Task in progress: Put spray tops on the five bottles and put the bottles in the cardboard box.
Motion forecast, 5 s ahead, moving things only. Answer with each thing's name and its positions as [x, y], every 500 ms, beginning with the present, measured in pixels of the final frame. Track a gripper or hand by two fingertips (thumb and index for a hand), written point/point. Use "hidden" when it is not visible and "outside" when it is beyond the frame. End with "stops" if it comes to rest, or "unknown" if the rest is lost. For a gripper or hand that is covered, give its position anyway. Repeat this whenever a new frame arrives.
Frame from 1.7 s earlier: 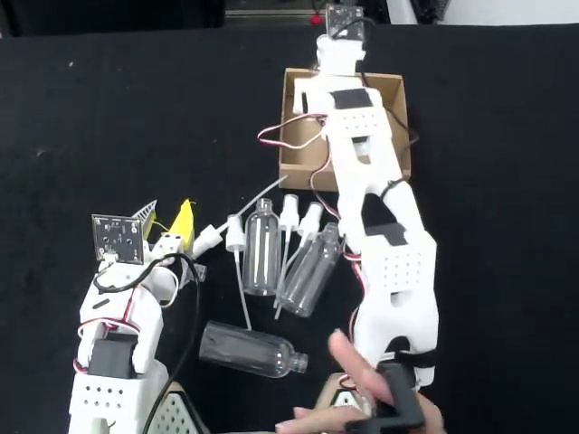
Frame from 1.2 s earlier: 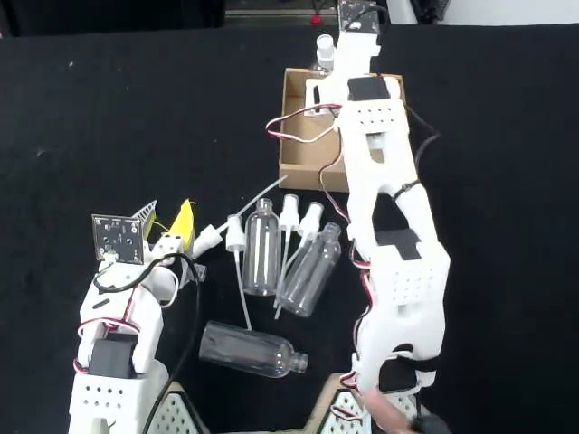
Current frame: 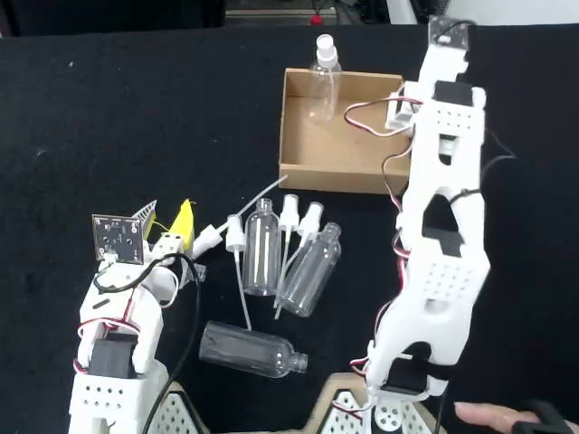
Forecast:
cardboard box: [345, 130] [345, 130] [349, 132] [357, 133] [366, 135] [375, 137] stops
clear bottle with spray top: [325, 80] [325, 80] [329, 82] [336, 84] [344, 86] [353, 88] [353, 88] [353, 88] [353, 88] [344, 84] [344, 84]
right gripper: [405, 119]/[434, 125] [402, 128]/[425, 132] [407, 134]/[429, 137] [409, 128]/[431, 132] [410, 119]/[433, 123] [412, 110]/[434, 115] [397, 114]/[423, 130] [387, 112]/[416, 136] [376, 110]/[404, 136] [365, 110]/[393, 136] [365, 110]/[393, 136]
human hand: [466, 432]/[455, 408] [489, 432]/[482, 415] [511, 432]/[507, 418] [495, 432]/[492, 420] [469, 432]/[466, 422] [443, 432]/[441, 423] [426, 422]/[425, 397] [414, 406]/[413, 374] [395, 406]/[392, 374] [375, 411]/[372, 380] [389, 415]/[385, 383]

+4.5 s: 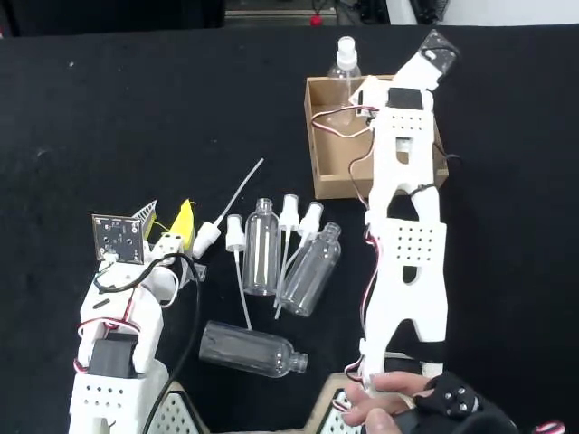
left gripper: [156, 201]/[187, 200] [156, 201]/[187, 200] [156, 201]/[187, 200] [156, 201]/[187, 200] [156, 201]/[187, 200] [156, 201]/[187, 200] [156, 201]/[187, 200] [156, 203]/[188, 202] [157, 205]/[188, 204] [150, 204]/[181, 202] [101, 200]/[132, 191]
right gripper: [365, 110]/[393, 136] [365, 110]/[393, 136] [365, 111]/[393, 136] [364, 111]/[391, 137] [361, 111]/[388, 137] [356, 111]/[384, 137] [364, 109]/[391, 133] [383, 122]/[411, 142] [405, 138]/[432, 155] [365, 218]/[398, 214] [296, 312]/[322, 284]
human hand: [375, 411]/[372, 380] [389, 415]/[385, 383] [378, 418]/[374, 385] [367, 421]/[362, 389] [360, 424]/[354, 392] [369, 424]/[365, 392] [419, 432]/[414, 407] outside outside outside outside

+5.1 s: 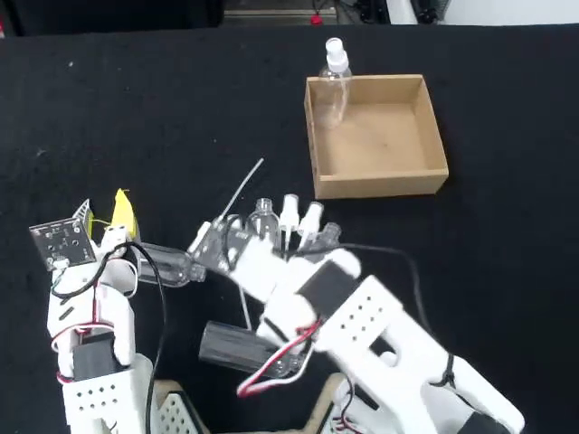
clear plastic bottle: [252, 351] [252, 351] [252, 351] hidden hidden hidden hidden [354, 255] [411, 274] [435, 294] hidden
left gripper: [89, 199]/[120, 189] [59, 202]/[89, 187] [30, 205]/[57, 186] [0, 214]/[21, 190] [0, 214]/[21, 190] [0, 214]/[20, 190] [2, 212]/[25, 188] [5, 211]/[30, 186] [84, 200]/[113, 187] [117, 197]/[148, 190] [119, 197]/[150, 190]
right gripper: [281, 331]/[305, 298] [269, 344]/[288, 308] [257, 357]/[271, 317] [250, 366]/[259, 325] [250, 367]/[256, 334] [250, 367]/[256, 335] [298, 321]/[313, 290] [346, 274]/[371, 246] [398, 287]/[428, 267] [420, 302]/[452, 289] [440, 309]/[472, 298]

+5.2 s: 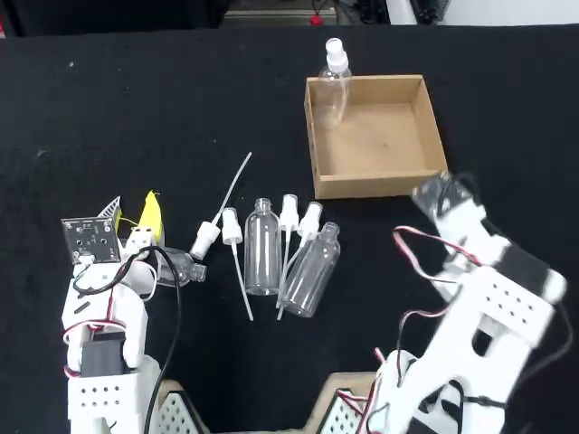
clear plastic bottle: hidden [460, 313] [460, 313] [460, 313] [459, 312] [453, 309] [449, 304] [450, 301] [454, 298] [446, 295] [446, 295]
right gripper: [448, 309]/[480, 297] [447, 306]/[478, 318] [445, 306]/[478, 321] [444, 307]/[479, 323] [442, 316]/[475, 312] [443, 325]/[461, 295] [440, 325]/[449, 285] [432, 320]/[447, 280] [432, 313]/[459, 277] [441, 302]/[470, 271] [454, 313]/[463, 273]

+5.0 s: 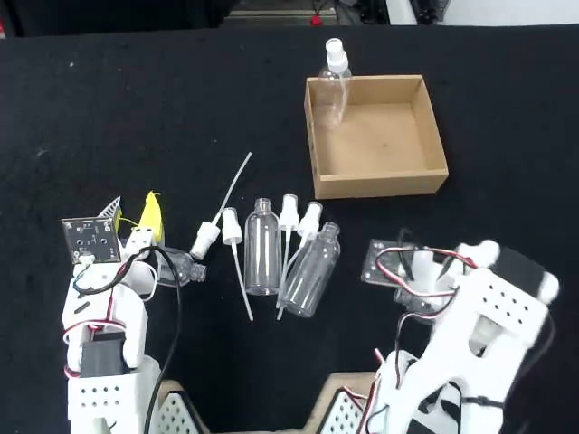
clear plastic bottle: [446, 295] hidden hidden [473, 296] [474, 296] [476, 296] [477, 297] [476, 298] [475, 299] [475, 295] [477, 272]
right gripper: [454, 313]/[463, 273] [454, 320]/[472, 284] [455, 311]/[482, 290] [455, 303]/[492, 297] [457, 299]/[495, 294] [459, 296]/[497, 288] [460, 292]/[495, 287] [459, 291]/[492, 290] [459, 292]/[491, 292] [459, 287]/[492, 288] [461, 262]/[496, 265]

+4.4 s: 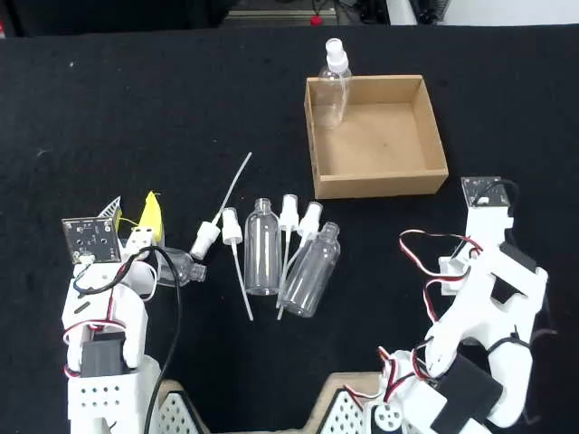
clear plastic bottle: [475, 299] [476, 276] [478, 253] [427, 230] [377, 207] [345, 197] [340, 208] stops
left gripper: [119, 196]/[151, 191] [119, 196]/[151, 191] [119, 196]/[151, 191] [123, 196]/[155, 191] [126, 196]/[158, 191] [129, 198]/[161, 194] [130, 203]/[162, 200] [155, 211]/[184, 213] [189, 237]/[214, 247] [189, 240]/[214, 255] [193, 234]/[208, 246]
right gripper: [459, 292]/[491, 292] [460, 267]/[495, 269] [462, 241]/[498, 247] [408, 215]/[449, 216] [354, 189]/[400, 184] [321, 178]/[369, 170] [317, 189]/[364, 183] stops

